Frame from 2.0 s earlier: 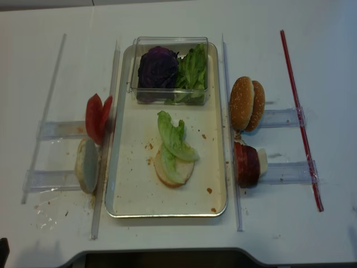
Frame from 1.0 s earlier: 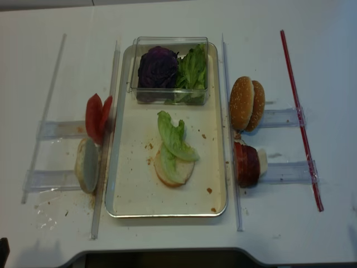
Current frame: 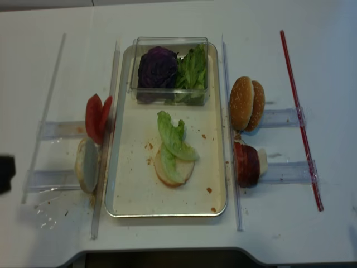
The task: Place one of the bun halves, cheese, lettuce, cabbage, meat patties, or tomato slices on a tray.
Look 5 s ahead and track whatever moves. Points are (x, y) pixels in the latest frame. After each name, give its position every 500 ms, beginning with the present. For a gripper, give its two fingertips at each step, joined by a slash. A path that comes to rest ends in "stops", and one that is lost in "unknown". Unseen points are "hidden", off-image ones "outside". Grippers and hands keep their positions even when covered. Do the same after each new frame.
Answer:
red tomato slice: (105, 117) (105, 117) (105, 117) (105, 117) (105, 117) (104, 117) (104, 118) (103, 109) (105, 101) (116, 130) (151, 153)
left black gripper: (2, 191)/(7, 190) (38, 118)/(59, 116) (80, 111)/(107, 116) (92, 96)/(120, 105) (96, 110)/(121, 120) (99, 115)/(118, 123) (102, 115)/(110, 119) (102, 107)/(107, 109) (104, 97)/(109, 98) (114, 127)/(119, 129) (149, 152)/(154, 152)

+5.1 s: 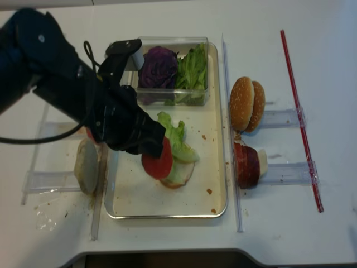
red tomato slice: (157, 157) (166, 143) (172, 150) (174, 148) (174, 150) (174, 153) stops
left black gripper: (155, 156)/(160, 156) (165, 145)/(169, 142) (169, 150)/(173, 147) (172, 148)/(176, 145) (170, 150)/(175, 146) (166, 154)/(177, 145) (162, 154)/(175, 143) (154, 146)/(167, 136) (136, 123)/(151, 116) (101, 97)/(119, 94) (59, 104)/(80, 104)

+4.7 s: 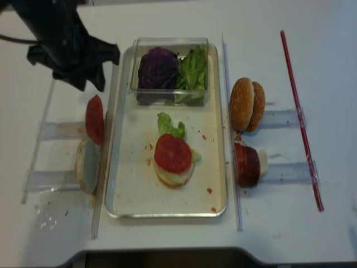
left black gripper: (83, 91)/(103, 92) (46, 111)/(67, 111) (16, 156)/(38, 150) (3, 232)/(25, 223) (2, 252)/(19, 246) (5, 242)/(16, 238) (8, 232)/(13, 231) (10, 235)/(14, 235) (12, 239)/(16, 239) stops

